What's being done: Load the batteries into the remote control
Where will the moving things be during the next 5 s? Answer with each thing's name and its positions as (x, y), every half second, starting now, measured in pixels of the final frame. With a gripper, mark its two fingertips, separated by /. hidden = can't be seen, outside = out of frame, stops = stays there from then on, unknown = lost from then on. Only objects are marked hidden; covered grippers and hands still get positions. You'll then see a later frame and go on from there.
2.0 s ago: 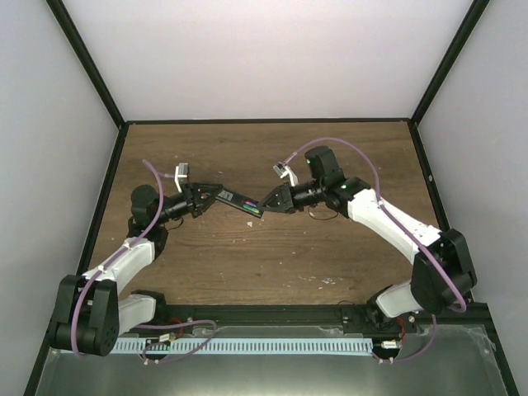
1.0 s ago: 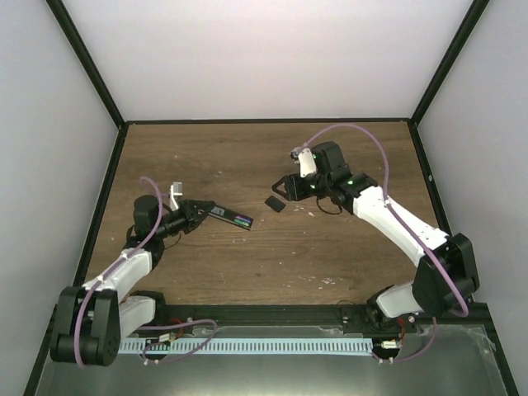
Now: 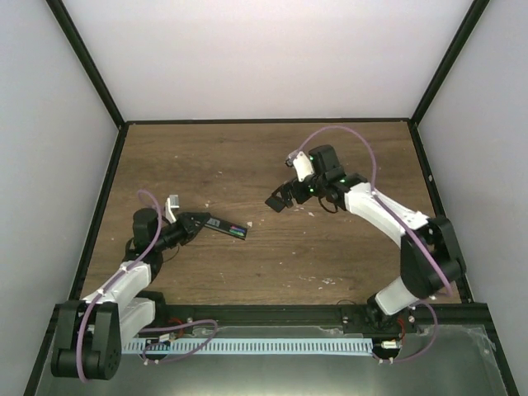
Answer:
black remote control: (224, 226) (224, 230) (224, 234) (225, 235) (225, 235) (226, 234) (227, 230) (230, 223) (234, 220) stops
black battery cover: (276, 204) (276, 204) (276, 204) (276, 204) (275, 204) (274, 203) (267, 206) (256, 217) (253, 224) (249, 224) (247, 224)
purple battery: (238, 229) (239, 233) (239, 236) (240, 239) (240, 239) (240, 238) (242, 234) (245, 226) (248, 222) hidden hidden
green battery: (237, 233) (238, 237) (238, 240) (238, 242) (238, 242) (239, 241) (240, 237) (243, 230) (246, 226) hidden hidden
robot's left gripper: (211, 216)/(211, 216) (210, 221)/(211, 221) (211, 224)/(212, 223) (212, 226)/(213, 225) (213, 226)/(213, 226) (213, 223)/(213, 223) (214, 221)/(215, 220) (216, 210)/(216, 209) (219, 210)/(219, 209) stops
robot's right gripper: (275, 193)/(298, 177) (274, 203)/(295, 188) (270, 211)/(289, 197) (273, 211)/(287, 199) (274, 211)/(284, 201) (276, 211)/(283, 204) (270, 198)/(277, 191) (258, 229)/(263, 220) (254, 230)/(258, 221) stops

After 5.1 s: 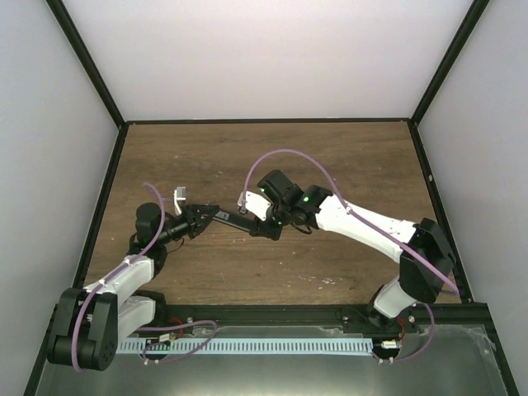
black remote control: (236, 220) (235, 221) (234, 228) (232, 230) (229, 234) (229, 240) (233, 241) stops
black battery cover: (247, 224) (246, 225) (247, 223) (251, 231) (252, 231) (254, 223) (258, 224) (255, 233) (250, 238) (247, 242) (246, 243)
purple battery: hidden hidden (248, 232) (245, 231) (242, 236) (243, 243) (247, 244) (248, 242) (248, 242) hidden hidden
green battery: hidden hidden (246, 235) (243, 235) (241, 239) (242, 246) (245, 247) (246, 245) (247, 245) hidden hidden
robot's left gripper: (221, 210)/(221, 209) (220, 210)/(220, 209) (219, 215)/(220, 215) (217, 225)/(217, 224) (211, 223)/(211, 222) (217, 235)/(217, 234) (221, 231)/(221, 230) stops
robot's right gripper: (252, 231)/(256, 221) (252, 231)/(255, 221) (252, 230)/(256, 220) (255, 235)/(259, 225) (256, 241)/(260, 231) (257, 224)/(261, 215) (263, 233)/(268, 223) (260, 241)/(264, 232) (253, 243)/(255, 234) (253, 248)/(255, 239) (251, 248)/(253, 239)

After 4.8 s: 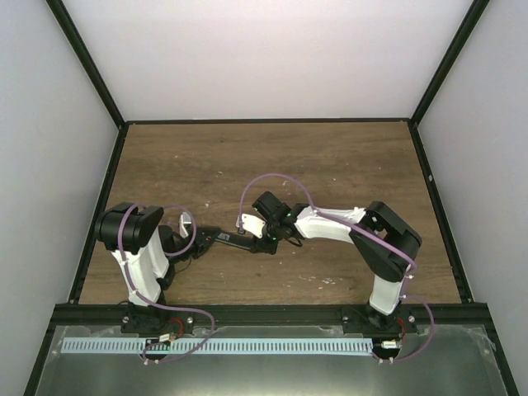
robot's right gripper: (252, 249)/(254, 240) (251, 249)/(253, 240) (249, 250)/(253, 236) (247, 248)/(252, 231) (247, 238)/(253, 222) (246, 239)/(251, 226) (243, 238)/(248, 226) (243, 235)/(250, 224) (249, 228)/(260, 222) (253, 242)/(264, 239) (255, 246)/(263, 244)

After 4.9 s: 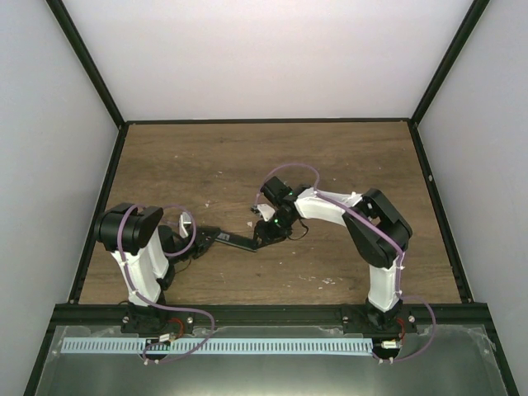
robot's right gripper: (255, 246)/(263, 244) (253, 247)/(261, 246) (252, 244)/(260, 243) (251, 243)/(258, 243) (250, 239)/(259, 238) (249, 236)/(260, 235) (244, 237)/(258, 234) (244, 240)/(258, 235) (246, 242)/(261, 237) (246, 244)/(259, 241) (246, 245)/(258, 243)

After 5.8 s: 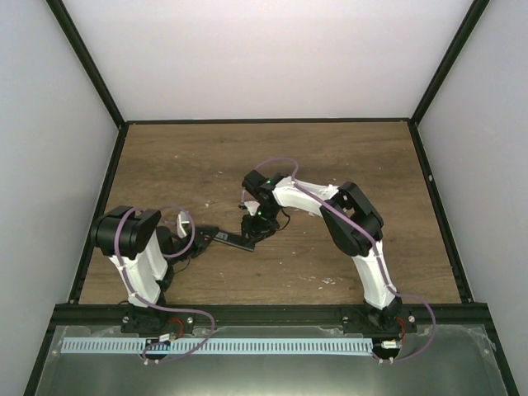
black remote control: (233, 239) (232, 238) (231, 236) (235, 238) (240, 231) (243, 230) (243, 234) (243, 234) (243, 235) (243, 230) (267, 218)
black battery cover: (244, 243) (243, 241) (243, 239) (247, 242) (253, 236) (256, 238) (256, 244) (256, 244) (255, 245) (256, 242) hidden
robot's left gripper: (219, 230)/(219, 229) (217, 229)/(218, 228) (217, 227)/(217, 227) (221, 229)/(222, 229) (226, 218)/(226, 218) (230, 215)/(230, 215) (231, 217)/(231, 217) (231, 217)/(231, 217) (231, 218)/(231, 218) (229, 216)/(230, 216) (198, 204)/(208, 203)
robot's right gripper: (243, 244)/(255, 242) (241, 241)/(252, 238) (239, 240)/(251, 236) (222, 226)/(235, 218) (249, 218)/(263, 204) (252, 217)/(259, 204) (249, 233)/(255, 224) (244, 242)/(246, 238) (245, 242)/(245, 241) (245, 240)/(246, 238) (269, 224)/(271, 222)

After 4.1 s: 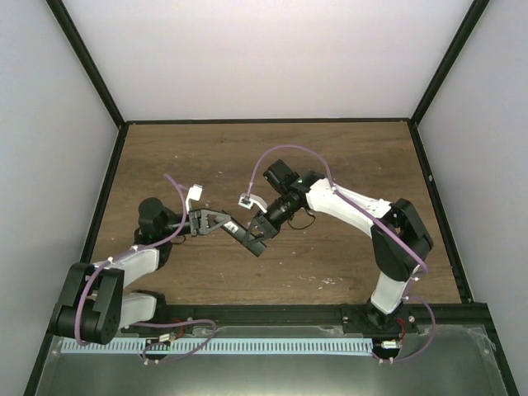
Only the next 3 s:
black remote control: (243, 235) (243, 229) (275, 215) (284, 215) stops
robot's left gripper: (231, 218)/(231, 219) (225, 213)/(228, 213) (194, 205)/(205, 202) (187, 209)/(201, 204) (185, 211)/(202, 204) (172, 195)/(193, 190) (156, 160)/(181, 155)
robot's right gripper: (245, 242)/(245, 241) (247, 238)/(248, 236) (277, 221)/(279, 220) (289, 219)/(292, 217) (279, 223)/(296, 210) (261, 212)/(288, 195) (279, 180)/(310, 169)

